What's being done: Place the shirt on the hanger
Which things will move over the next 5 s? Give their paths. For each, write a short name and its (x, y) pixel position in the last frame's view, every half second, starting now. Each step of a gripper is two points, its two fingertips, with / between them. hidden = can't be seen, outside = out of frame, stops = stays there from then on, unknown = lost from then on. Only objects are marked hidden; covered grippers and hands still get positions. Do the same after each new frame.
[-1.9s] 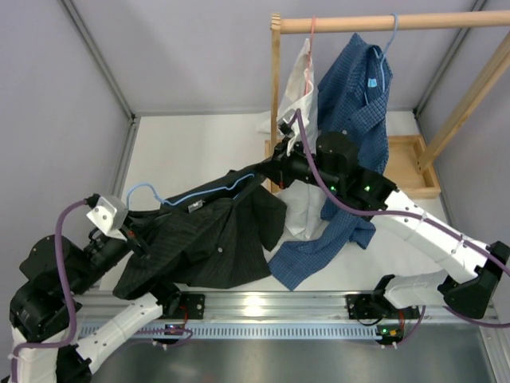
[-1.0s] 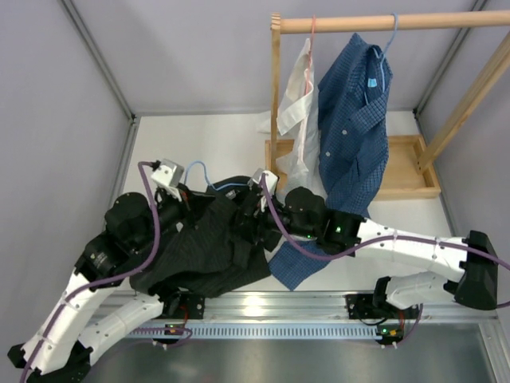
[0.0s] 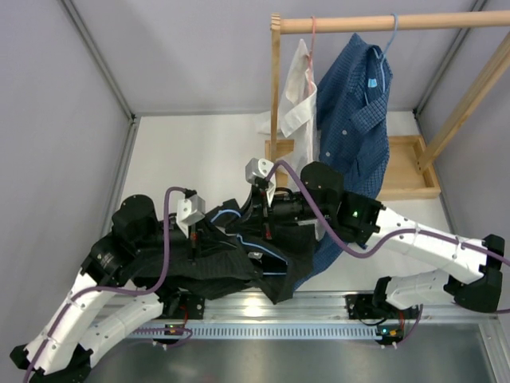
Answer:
dark pinstriped shirt: (227, 255) (229, 251) (237, 241) (244, 245) (248, 247) (246, 246) (253, 259) (256, 268) (256, 271) stops
light blue wire hanger: (253, 247) (262, 238) (290, 225) (300, 227) (305, 223) (298, 218) (294, 221) (296, 231) (295, 238) (289, 238) (284, 239)
robot's left gripper: (237, 245)/(237, 245) (192, 190)/(215, 216) (164, 198)/(194, 206) (186, 182)/(186, 182) (156, 188)/(156, 188) (133, 193)/(153, 182) (150, 155)/(180, 172) (266, 201)/(263, 232) (272, 223)/(266, 237) (262, 234)/(262, 235) (254, 241)/(253, 241)
robot's right gripper: (225, 229)/(225, 228) (243, 209)/(243, 209) (278, 186)/(278, 186) (287, 196)/(287, 196) (317, 204)/(317, 204) (304, 200)/(304, 200) (297, 200)/(297, 200) (300, 218)/(300, 218) (290, 224)/(290, 224) (290, 235)/(293, 212) (326, 266)/(328, 235)

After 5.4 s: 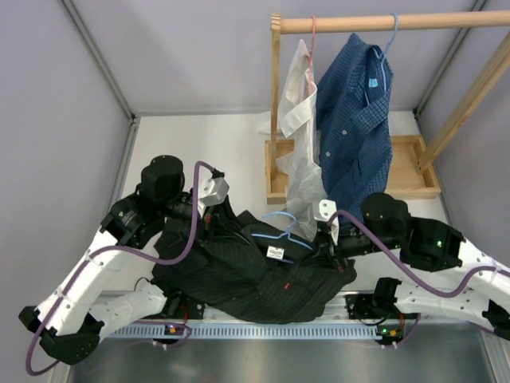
dark pinstriped shirt: (251, 271) (267, 262) (388, 204) (434, 223) (402, 227) (397, 224) (401, 213) (418, 175) (430, 156) (429, 158) (426, 158)
light blue wire hanger: (279, 239) (314, 218) (477, 195) hidden (395, 148) (431, 132) (451, 113) (466, 73) (467, 58) stops
robot's left gripper: (252, 242)/(251, 243) (231, 196)/(241, 229) (152, 184)/(185, 195) (138, 197)/(172, 197) (149, 199)/(182, 199) (146, 199)/(178, 195) (148, 203)/(179, 197) (141, 206)/(172, 198) (144, 205)/(174, 199) (145, 205)/(176, 199) (134, 209)/(164, 199)
robot's right gripper: (299, 262)/(299, 262) (326, 245)/(326, 245) (506, 200)/(506, 200) outside (390, 179)/(390, 179) (413, 170)/(413, 170) (434, 144)/(434, 144) (470, 90)/(470, 90) (444, 98)/(444, 98) (445, 97)/(453, 98) (429, 130)/(473, 135)

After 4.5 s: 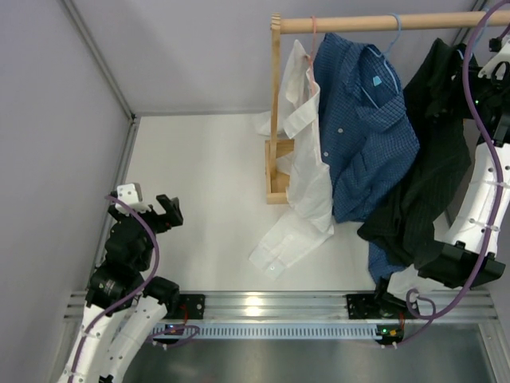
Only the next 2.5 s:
robot's left gripper: (145, 205)/(175, 199) (133, 209)/(164, 199) (130, 207)/(162, 198) (129, 211)/(162, 204) stops
robot's right gripper: (442, 98)/(460, 99) (424, 138)/(468, 142) (383, 202)/(418, 202) (392, 209)/(430, 209) stops

